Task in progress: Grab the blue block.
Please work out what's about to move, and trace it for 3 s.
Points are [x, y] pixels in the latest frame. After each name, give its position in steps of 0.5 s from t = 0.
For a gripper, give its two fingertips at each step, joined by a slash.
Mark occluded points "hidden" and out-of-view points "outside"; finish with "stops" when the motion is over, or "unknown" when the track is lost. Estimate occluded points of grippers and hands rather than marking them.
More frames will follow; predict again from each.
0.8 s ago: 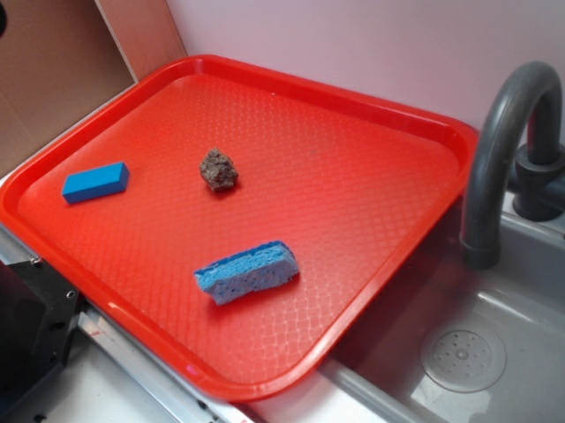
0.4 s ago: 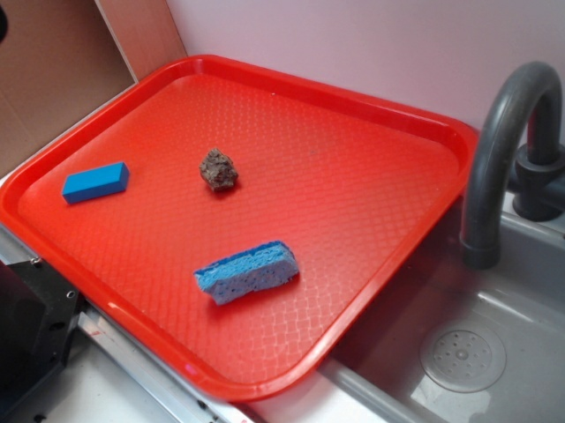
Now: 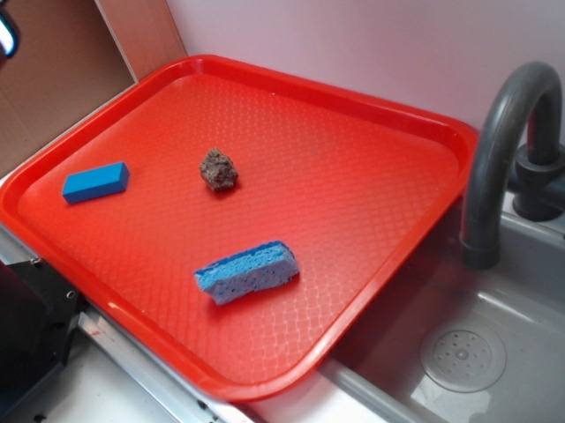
blue rectangular block: [95, 182] [95, 182] [95, 182] [95, 182] [99, 179] [104, 174] [107, 172]
robot's right gripper: [18, 48]/[13, 67] [40, 83]/[2, 116] [64, 110]/[47, 150] [90, 145]/[79, 184] [103, 161]/[95, 197] [110, 175]/[103, 203] [104, 159]/[112, 180]

